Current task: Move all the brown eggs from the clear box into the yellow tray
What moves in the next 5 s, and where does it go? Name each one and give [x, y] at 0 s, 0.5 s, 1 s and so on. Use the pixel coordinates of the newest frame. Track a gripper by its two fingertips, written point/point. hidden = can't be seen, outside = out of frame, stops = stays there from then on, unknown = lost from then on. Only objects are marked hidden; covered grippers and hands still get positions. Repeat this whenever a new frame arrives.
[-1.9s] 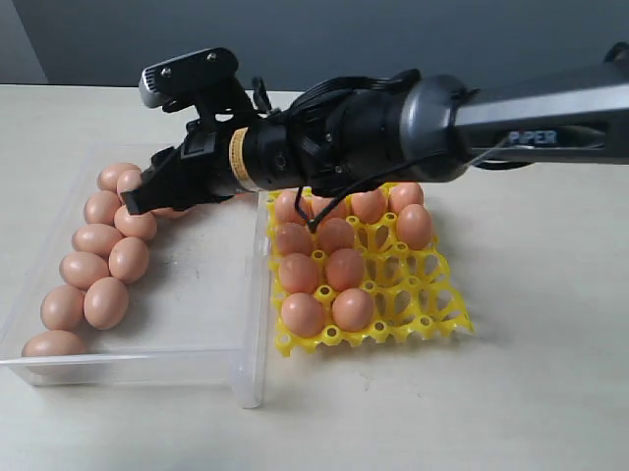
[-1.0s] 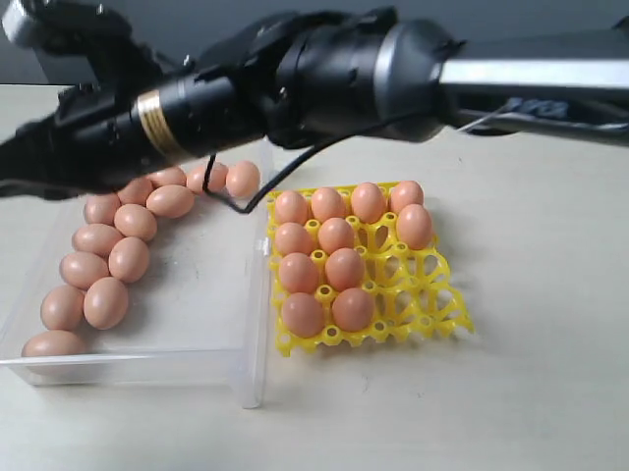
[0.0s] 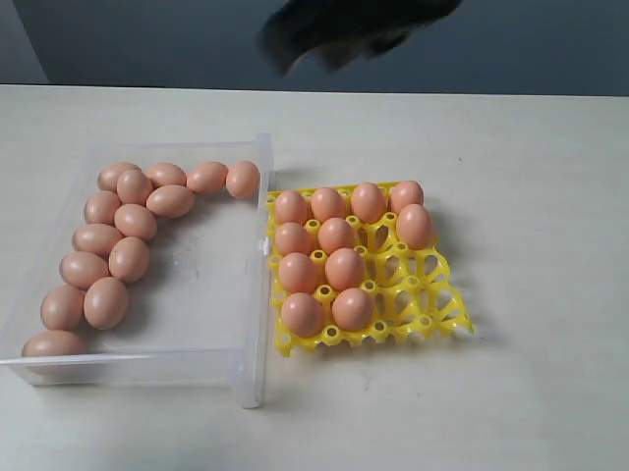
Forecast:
brown egg: [129, 260] [129, 260] [130, 262] [131, 264] [143, 222] [170, 114] [192, 28] hidden hidden [410, 74] hidden
brown egg: [106, 302] [106, 302] [106, 311] [105, 320] [105, 326] stops
robot's right gripper: [343, 41]/[353, 33] [50, 225]/[96, 198] [98, 262]/[139, 233] [102, 271]/[138, 245] [109, 272]/[145, 246] [90, 155]/[133, 127] outside outside outside [352, 121]/[403, 96] [351, 190]/[388, 178]

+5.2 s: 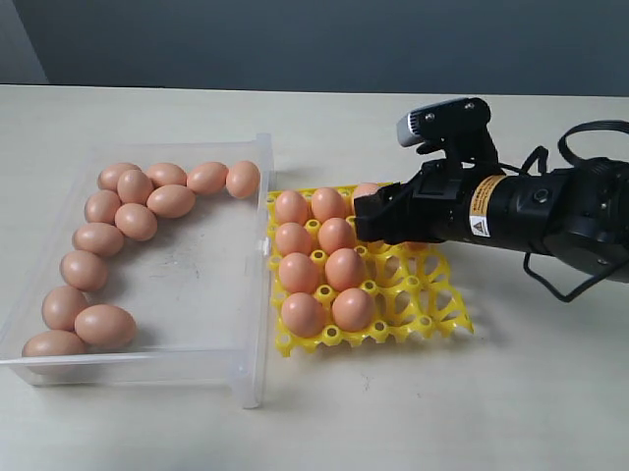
brown egg: hidden hidden hidden [371, 219] hidden [376, 231] [376, 231] [376, 231] [376, 231] hidden [376, 231]
robot's right gripper: [357, 207]/[391, 195] [353, 210]/[386, 197] [355, 223]/[388, 211] [357, 222]/[390, 208] [352, 222]/[398, 204] [361, 185]/[412, 166] [288, 141]/[345, 116] [132, 204]/[181, 166] [130, 231]/[166, 191] [130, 246]/[157, 219] [105, 185]/[139, 158]

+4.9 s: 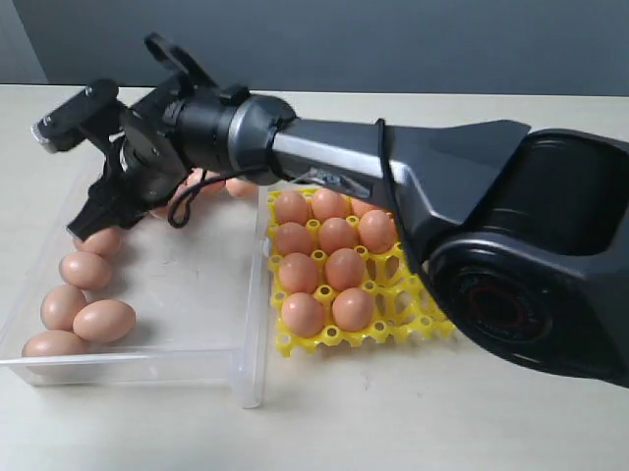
brown egg: hidden hidden [358, 125] [428, 188] [421, 222] [416, 248] [422, 212] [407, 143] [394, 225] [391, 260] [390, 266]
robot's right gripper: [116, 214]/[146, 187] [199, 117]/[238, 89] [346, 154]/[389, 139] [416, 208]/[452, 201] [417, 249]/[450, 237] [407, 272]/[439, 258] [425, 253]/[461, 247] [422, 163]/[465, 149] [391, 257]/[424, 237] [378, 275]/[411, 257] [376, 275]/[409, 257]

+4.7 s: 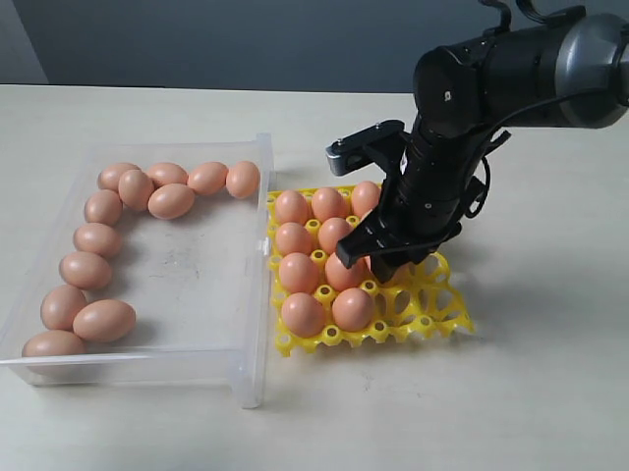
brown egg: [104, 321] [104, 321] [104, 321] [104, 321] [104, 321] [105, 321] [111, 322] hidden hidden [416, 146] [440, 200]
robot's right gripper: [377, 276]/[409, 258] [378, 276]/[411, 258] [372, 282]/[421, 256] [380, 258]/[431, 234] [209, 225]/[261, 191] [75, 325]/[112, 267] [89, 348]/[119, 297] [84, 311]/[109, 265] [162, 129]/[202, 88] [348, 111]/[397, 76] [447, 218]/[499, 211]

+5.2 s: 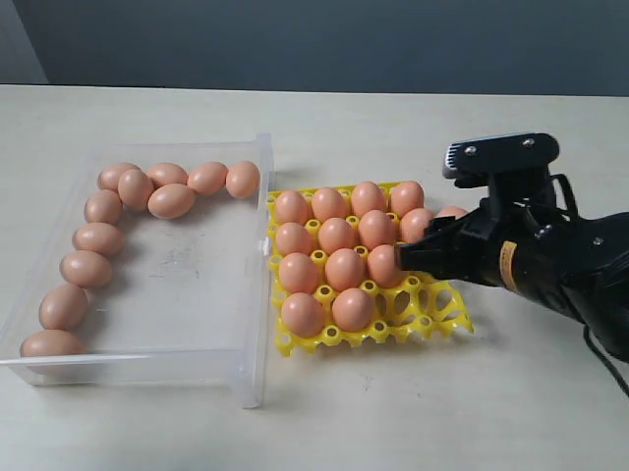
brown egg: [452, 228] [354, 216] [437, 202] [431, 231] [435, 241] [427, 250] [424, 249] [425, 256] [426, 262] stops
robot's right gripper: [436, 230]/[487, 223] [374, 130]/[413, 138] [409, 209]/[448, 202] [409, 236]/[446, 229] [412, 246]/[450, 243] [403, 254]/[440, 250] [398, 252]/[434, 246] [397, 255]/[443, 247] [407, 262]/[452, 244] [414, 270]/[459, 248] [418, 271]/[451, 255]

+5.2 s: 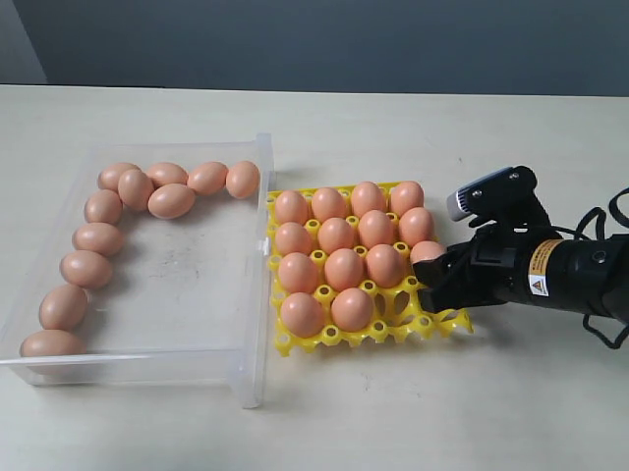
brown egg: [429, 262] [432, 253] [437, 234] [432, 234] [427, 232] [427, 236] [431, 252] [432, 253] [432, 260] stops
robot's right gripper: [418, 270]/[451, 255] [419, 253]/[454, 241] [413, 242]/[448, 238] [405, 268]/[437, 258] [421, 228]/[448, 233] [432, 236]/[464, 234] [413, 261]/[446, 252] [424, 263]/[459, 250] [421, 262]/[455, 250] [447, 225]/[495, 215] [473, 174]/[513, 170]

